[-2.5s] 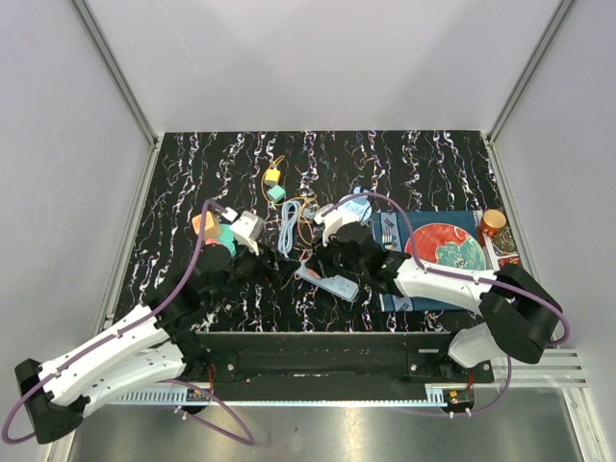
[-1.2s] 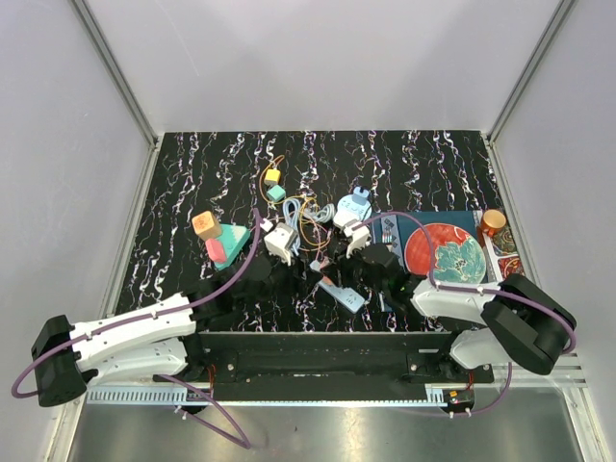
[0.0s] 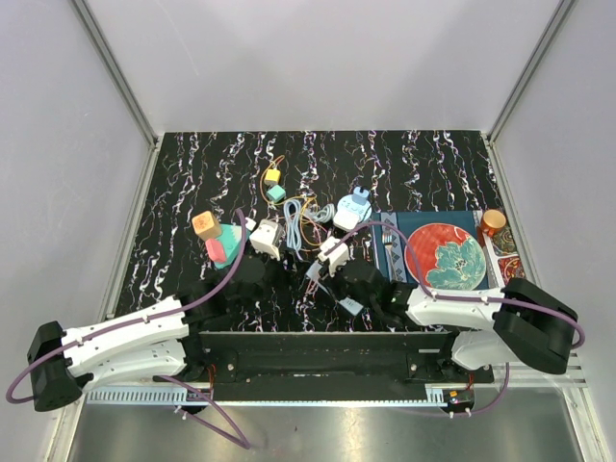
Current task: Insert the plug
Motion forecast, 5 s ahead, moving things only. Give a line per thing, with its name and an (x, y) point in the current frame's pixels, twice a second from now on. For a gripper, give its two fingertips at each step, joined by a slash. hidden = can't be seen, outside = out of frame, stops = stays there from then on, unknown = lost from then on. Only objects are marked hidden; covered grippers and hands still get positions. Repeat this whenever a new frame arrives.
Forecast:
robot's left gripper: (288, 255)/(309, 262) (287, 256)/(308, 263) (279, 250)/(302, 257) (258, 235)/(283, 243) (238, 222)/(265, 229) (233, 220)/(261, 229) stops
robot's right gripper: (321, 278)/(327, 272) (330, 294)/(341, 285) (317, 285)/(337, 267) (313, 277)/(334, 254) (310, 269)/(329, 255) (312, 277)/(329, 267) (319, 281)/(334, 271) (325, 281)/(332, 276) (327, 286)/(333, 279) stops

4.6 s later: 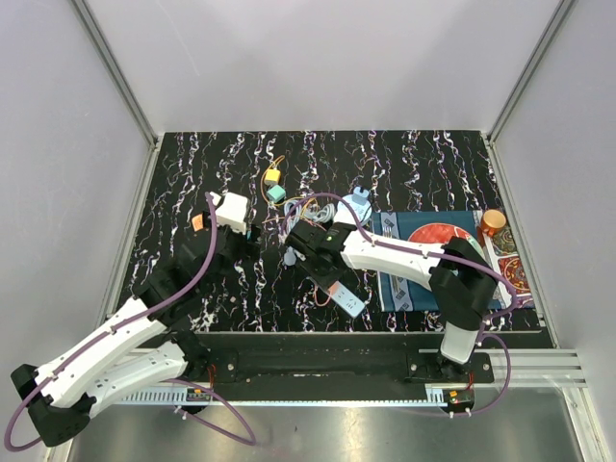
light blue power strip: (336, 293) (336, 293) (310, 275) (298, 269) stops
salmon pink charger plug: (330, 284) (330, 284) (302, 268) (292, 261) stops
robot's left gripper: (233, 220)/(261, 229) (228, 219)/(256, 227) (217, 218)/(248, 225) (219, 215)/(251, 220) (240, 184)/(266, 184) (259, 180)/(280, 181) (263, 191)/(282, 192) (269, 192)/(282, 193) (258, 207)/(271, 207) (252, 215)/(270, 214) (255, 203)/(272, 205)
robot's right gripper: (326, 288)/(333, 282) (324, 287)/(331, 280) (292, 265)/(297, 258) (288, 256)/(309, 237) (349, 243)/(377, 232) (355, 244)/(383, 235) (355, 245)/(382, 236) (354, 246)/(381, 237) (352, 248)/(379, 239) stops

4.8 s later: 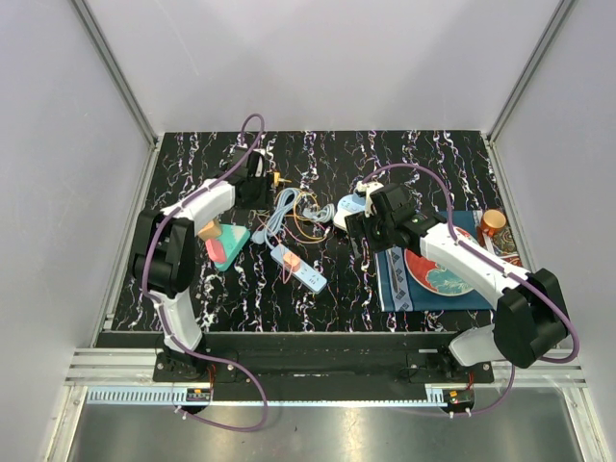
teal charger plug: hidden (261, 204) (259, 204) (259, 204) (261, 199) (270, 181) (290, 195) (296, 195) (300, 195) stops
robot's left gripper: (254, 207)/(272, 207) (257, 196)/(274, 200) (257, 197)/(273, 203) (255, 201)/(269, 206) (260, 198)/(272, 201) (263, 177)/(275, 174) (285, 195)/(294, 187) (297, 200)/(303, 189) stops
robot's right gripper: (351, 250)/(377, 241) (351, 251)/(377, 242) (351, 253)/(376, 243) (351, 254)/(376, 244) (349, 255)/(375, 245) (345, 249)/(371, 241) (327, 224)/(350, 217) (299, 210)/(323, 200) (290, 205)/(313, 195) (293, 197)/(314, 188) (293, 196)/(310, 188)

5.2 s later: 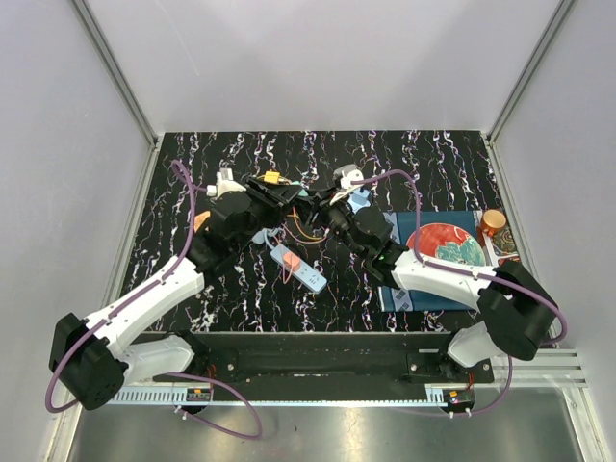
light blue power strip: (298, 269) (298, 269) (298, 269) (298, 269) (298, 269) (298, 269) (299, 269) (310, 275) (328, 286) stops
salmon pink charger plug: (292, 261) (292, 261) (292, 261) (292, 261) (292, 261) (292, 261) (292, 261) (303, 267) (321, 279) stops
teal charger plug: (301, 192) (303, 205) (306, 227) (316, 251) (332, 248) (344, 256) (344, 258) (342, 260) (344, 272) (345, 279) (340, 278)
robot's left gripper: (295, 199)/(300, 188) (279, 202)/(288, 186) (234, 208)/(263, 203) (252, 215)/(279, 236) (269, 225)/(294, 247) (246, 238)/(274, 240) (272, 249)/(297, 245) (288, 254)/(311, 247) (286, 245)/(312, 242) (207, 194)/(246, 197) (180, 204)/(221, 203)
robot's right gripper: (292, 195)/(302, 189) (293, 201)/(301, 196) (306, 231)/(314, 227) (313, 253)/(321, 251) (327, 248)/(335, 247) (340, 257)/(348, 255) (340, 258)/(348, 256) (339, 260)/(347, 258) (340, 271)/(348, 271) (340, 280)/(349, 283) (333, 281)/(343, 285)

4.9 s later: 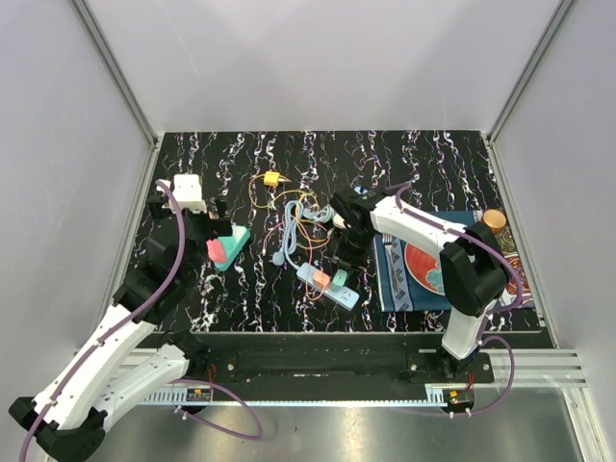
teal charger plug: (340, 278) (338, 281) (338, 281) (338, 282) (337, 283) (334, 283) (330, 284) (329, 285) (329, 285) (329, 285) hidden
robot's left gripper: (181, 204)/(222, 203) (178, 205)/(219, 204) (178, 205)/(219, 204) (178, 205)/(219, 204) (178, 205)/(219, 204) (176, 205)/(217, 203) (174, 204)/(216, 202) (174, 204)/(216, 201) (164, 204)/(205, 199) stops
robot's right gripper: (334, 280)/(343, 283) (333, 283)/(342, 287) (332, 283)/(341, 287) (332, 284)/(341, 288) (332, 285)/(340, 290) (330, 284)/(340, 289) (323, 277)/(350, 286) (325, 267)/(352, 269) (330, 282)/(350, 272) (326, 285)/(341, 273) (323, 294)/(337, 281)

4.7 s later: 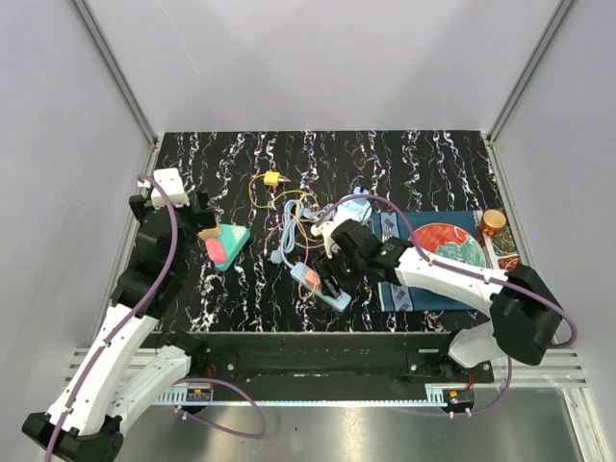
robot's left gripper: (161, 203)/(201, 198) (162, 203)/(202, 198) (162, 203)/(203, 198) (162, 203)/(203, 198) (162, 203)/(203, 198) (165, 204)/(206, 200) (181, 203)/(220, 201) stops
robot's right gripper: (324, 291)/(338, 278) (325, 292)/(335, 282) (324, 291)/(333, 280) (323, 292)/(333, 282) (323, 295)/(335, 287) (340, 319)/(343, 318) (323, 291)/(349, 271) (324, 290)/(341, 269) (322, 289)/(330, 276) stops

